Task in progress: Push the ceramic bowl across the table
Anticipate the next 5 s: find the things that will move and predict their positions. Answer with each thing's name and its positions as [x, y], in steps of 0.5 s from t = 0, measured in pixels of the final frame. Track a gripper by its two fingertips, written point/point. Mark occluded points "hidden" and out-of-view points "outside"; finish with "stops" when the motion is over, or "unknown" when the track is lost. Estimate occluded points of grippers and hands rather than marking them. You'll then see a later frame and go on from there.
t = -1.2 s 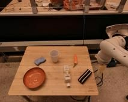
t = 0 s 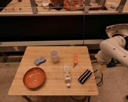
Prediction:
robot's right gripper: [99, 74]/[95, 59] [95, 74]/[91, 59] [86, 74]/[81, 59] [76, 74]/[70, 59] [67, 75]/[61, 60] [60, 75]/[53, 62] [54, 77]/[47, 64] [51, 80]/[44, 67] [49, 80]/[43, 70] [46, 77]/[45, 75] [43, 77]/[42, 76]

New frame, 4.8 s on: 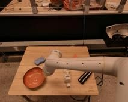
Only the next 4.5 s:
orange ceramic bowl: [34, 78] [34, 78] [34, 78] [34, 78] [34, 78] [38, 77] [41, 75] [45, 73] [49, 71] [51, 70]
robot's right gripper: [44, 77]/[43, 76] [42, 78]/[42, 77] [41, 78]/[40, 77] [40, 77]/[39, 76] [40, 75]/[40, 75] [45, 74]/[44, 73] [48, 72]/[48, 71] [52, 70]/[51, 69] [55, 69]/[54, 68] [56, 68]/[56, 68]

